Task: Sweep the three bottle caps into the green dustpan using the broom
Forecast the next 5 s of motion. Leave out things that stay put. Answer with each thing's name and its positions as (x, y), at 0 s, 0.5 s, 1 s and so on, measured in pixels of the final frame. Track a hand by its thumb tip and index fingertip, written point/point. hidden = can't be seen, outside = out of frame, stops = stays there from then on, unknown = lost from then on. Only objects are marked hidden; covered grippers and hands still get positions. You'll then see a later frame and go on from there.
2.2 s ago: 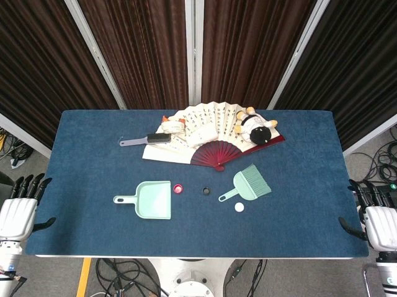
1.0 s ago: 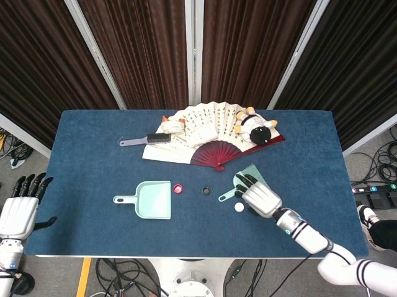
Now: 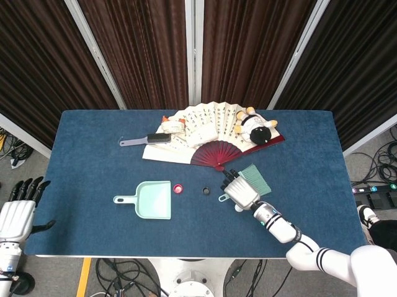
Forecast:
green dustpan: (149, 200) (149, 200) (149, 200) (149, 200) (149, 200) (149, 200) (149, 200) (150, 199) (153, 200) (158, 201) (157, 200)
green hand broom: (249, 184) (248, 184) (248, 184) (251, 179) (258, 169) (265, 167) (267, 167) (266, 170) (262, 184) (250, 203) (232, 201)
left robot hand: (55, 221)/(50, 181) (55, 222)/(50, 182) (57, 222)/(52, 182) (66, 216)/(66, 178) (92, 207)/(98, 179) (114, 210)/(121, 188) (121, 207)/(128, 189) (123, 206)/(129, 189) (126, 207)/(133, 190) (130, 207)/(137, 189) (130, 206)/(137, 188)
right robot hand: (231, 198)/(221, 187) (230, 198)/(218, 187) (230, 198)/(218, 187) (233, 193)/(223, 182) (244, 180)/(237, 166) (253, 173)/(247, 159) (255, 173)/(249, 159) (254, 175)/(248, 161) (249, 187)/(244, 174) (239, 206)/(235, 194) (222, 206)/(218, 193)

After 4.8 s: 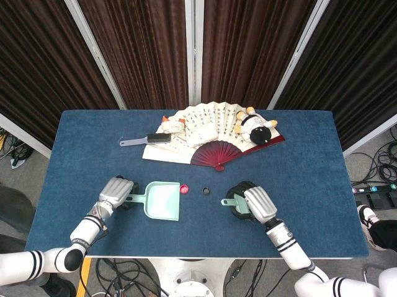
green dustpan: (158, 200) (157, 199) (162, 200) (163, 200) (164, 200) (165, 200) (166, 202) (167, 208) stops
green hand broom: (242, 204) (216, 196) (197, 193) (201, 184) (195, 193) (176, 204) (182, 202) (207, 212) (192, 214) (175, 210) (178, 203)
red bottle cap: (184, 189) (184, 189) hidden (189, 189) hidden hidden hidden (173, 207) (174, 209) hidden hidden
black bottle cap: (206, 191) hidden hidden (197, 193) hidden hidden hidden (179, 220) (180, 221) hidden hidden
white bottle cap: hidden (219, 208) (207, 211) (204, 212) (203, 213) (200, 219) (200, 219) hidden hidden hidden hidden
left robot hand: (130, 206)/(137, 189) (129, 205)/(136, 188) (134, 205)/(141, 188) (135, 205)/(143, 188) (137, 204)/(145, 187) (138, 204)/(146, 187) (139, 207)/(148, 190) (140, 210)/(149, 194) (141, 211)/(150, 194) (142, 209)/(152, 192) (142, 206)/(152, 190)
right robot hand: (232, 209)/(228, 196) (207, 200)/(202, 187) (185, 196)/(181, 185) (190, 186)/(186, 174) (182, 194)/(178, 184) (163, 208)/(157, 197) (169, 207)/(164, 196) (195, 215)/(190, 203) (179, 216)/(176, 205) (161, 211)/(158, 200) (164, 207)/(161, 194)

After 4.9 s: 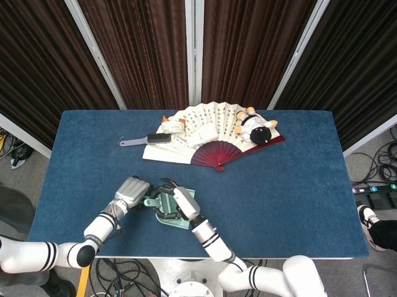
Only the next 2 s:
green dustpan: (170, 207) (167, 199) stops
green hand broom: (168, 205) (217, 191) (249, 190) (254, 196) (254, 196)
left robot hand: (143, 207)/(153, 191) (139, 201)/(148, 185) (133, 196)/(142, 172) (109, 187)/(111, 157) (67, 188)/(61, 160)
right robot hand: (154, 209)/(151, 196) (203, 201)/(197, 188) (234, 199)/(226, 184) (259, 192)/(249, 165) (308, 187)/(306, 157)

